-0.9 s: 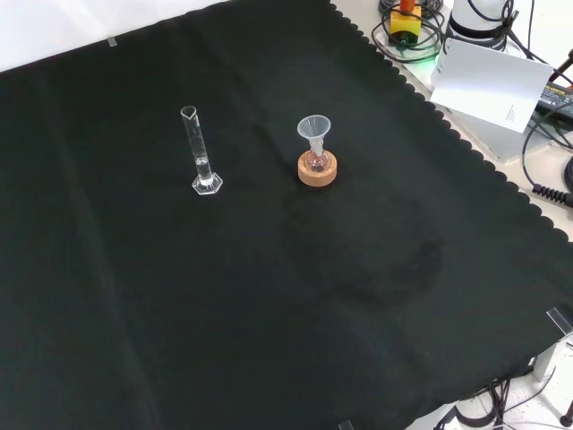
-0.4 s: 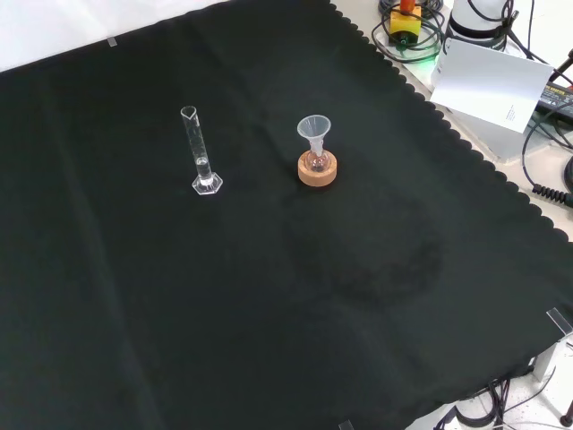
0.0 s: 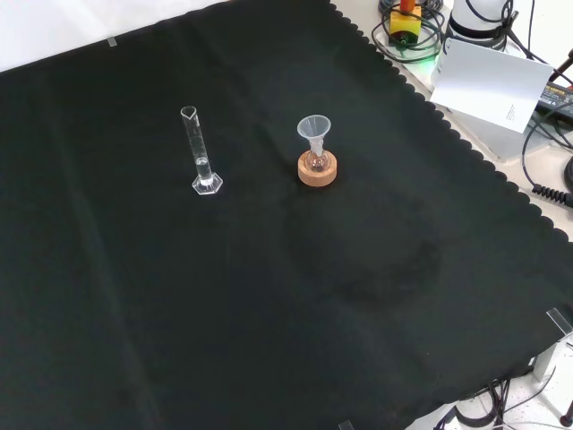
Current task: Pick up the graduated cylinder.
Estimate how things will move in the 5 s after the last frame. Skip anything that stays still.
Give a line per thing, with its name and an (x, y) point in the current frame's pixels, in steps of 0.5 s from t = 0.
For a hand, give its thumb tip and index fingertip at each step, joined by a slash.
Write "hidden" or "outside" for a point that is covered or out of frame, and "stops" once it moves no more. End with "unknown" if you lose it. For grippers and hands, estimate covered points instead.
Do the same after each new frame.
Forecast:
five-fingered robot hand: outside outside outside (232, 47)/(170, 34) (225, 58)/(157, 34) (224, 85)/(157, 65) (225, 109)/(161, 93) (226, 123)/(165, 110) (224, 131)/(164, 121) (225, 139)/(164, 134) (223, 144)/(165, 142)

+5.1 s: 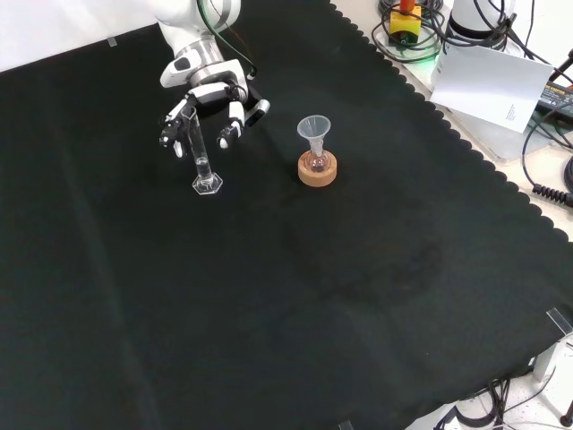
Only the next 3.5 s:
clear graduated cylinder: (200, 154) (200, 154) (200, 154) (200, 154) (200, 154) (200, 155) (203, 142) (206, 130)
five-fingered robot hand: (223, 145)/(165, 143) (219, 149)/(168, 149) (216, 150)/(174, 152) (212, 150)/(175, 153) (208, 152)/(178, 155) (203, 154)/(183, 157) (207, 141)/(186, 145) (211, 128)/(190, 133)

